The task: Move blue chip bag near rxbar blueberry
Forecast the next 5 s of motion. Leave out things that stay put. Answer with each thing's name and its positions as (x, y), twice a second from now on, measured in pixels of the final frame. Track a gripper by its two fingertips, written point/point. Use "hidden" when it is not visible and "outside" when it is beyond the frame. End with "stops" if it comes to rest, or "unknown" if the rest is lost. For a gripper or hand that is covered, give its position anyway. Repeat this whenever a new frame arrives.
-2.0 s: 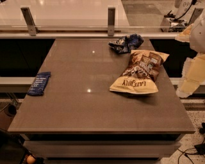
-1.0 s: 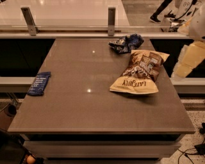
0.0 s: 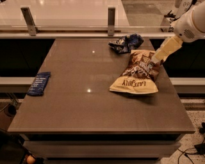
blue chip bag: (127, 44) (127, 44) (127, 44) (127, 44) (127, 44) (127, 44) (127, 44) (126, 44) (124, 44) (122, 44) (121, 44)
robot gripper with yellow fingers: (153, 61)/(170, 26) (140, 52)/(159, 23) (132, 49)/(150, 25) (126, 49)/(144, 29) (120, 49)/(137, 32) (123, 51)/(137, 35) (123, 49)/(136, 34) (120, 49)/(132, 35) (118, 51)/(128, 37) (117, 52)/(125, 39) (118, 50)/(122, 41)

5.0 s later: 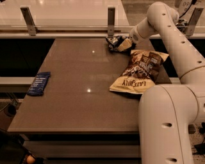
blue chip bag: (121, 44) (121, 42) (121, 42) (122, 40) (123, 39) (124, 35) (126, 26) (119, 27) (111, 32) (102, 40) (91, 49)
robot gripper with yellow fingers: (118, 50)/(122, 41) (119, 48)/(121, 44) (119, 48)/(121, 44) (120, 46)/(122, 42) (121, 45)/(123, 41) (122, 41)/(124, 37) (125, 33)/(126, 29) (118, 35)/(120, 30) (111, 40)/(112, 35) (102, 48)/(102, 43) (91, 57)/(92, 52)

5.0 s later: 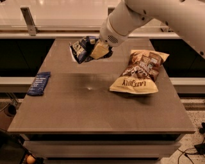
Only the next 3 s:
blue chip bag: (91, 49) (82, 57) (74, 61) (69, 63) (69, 63) (74, 76) (78, 88)
robot gripper with yellow fingers: (91, 57)/(92, 52) (84, 65)/(84, 59) (76, 69)/(77, 63) (72, 72)/(72, 65) (72, 72)/(72, 66) (74, 78)/(72, 57) (76, 84)/(71, 48)

